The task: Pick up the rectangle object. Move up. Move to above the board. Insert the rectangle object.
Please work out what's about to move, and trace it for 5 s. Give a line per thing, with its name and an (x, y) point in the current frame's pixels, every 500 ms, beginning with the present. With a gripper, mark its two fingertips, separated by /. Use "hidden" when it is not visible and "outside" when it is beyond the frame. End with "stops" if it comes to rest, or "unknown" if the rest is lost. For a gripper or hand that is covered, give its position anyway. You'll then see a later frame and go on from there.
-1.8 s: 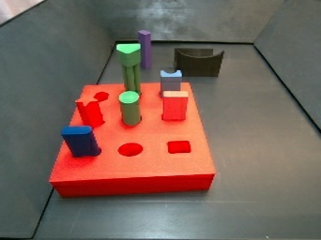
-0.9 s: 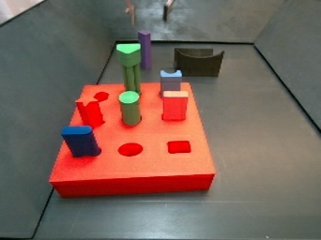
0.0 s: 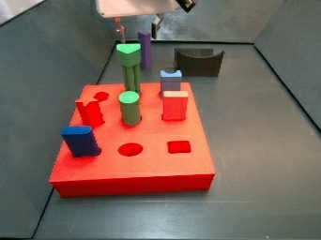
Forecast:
purple rectangular block: (145, 50) (142, 50) (138, 51) (138, 51) (137, 35) (141, 16) (143, 3) (144, 2) (145, 2) (149, 3) (149, 5)
gripper: (153, 39)/(126, 43) (146, 41)/(134, 42) (143, 40)/(131, 42) (143, 40)/(131, 42) (142, 23)/(129, 24) (146, 4)/(133, 4) outside outside outside outside outside

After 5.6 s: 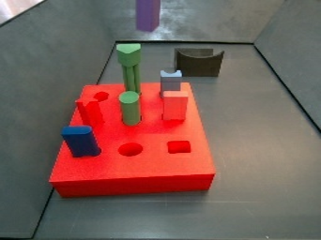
purple rectangular block: (148, 7) (142, 15) (140, 23) (147, 37) (158, 55) (168, 72) (170, 85) (175, 109) (180, 116) stops
gripper: outside outside (160, 1)/outside (173, 6)/outside (170, 26)/(161, 16) (185, 60)/(177, 48) (182, 76)/(180, 63) (191, 107)/(185, 91) (193, 114)/(186, 98) (199, 111)/(191, 96) (196, 112)/(189, 97)

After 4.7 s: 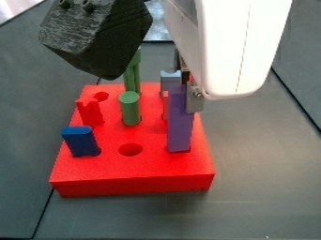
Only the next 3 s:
purple rectangular block: (181, 119) (181, 118) (183, 118) (187, 119) (180, 122) (176, 129) (172, 134)
red board with pegs: (134, 139) (134, 139) (134, 139) (134, 139) (134, 138) (131, 135) (129, 131)
gripper: (197, 112)/(189, 97) (197, 112)/(189, 97) (200, 111)/(192, 96) (204, 113)/(196, 98) (195, 115)/(189, 100) (187, 127)/(182, 111) (182, 136)/(177, 118)

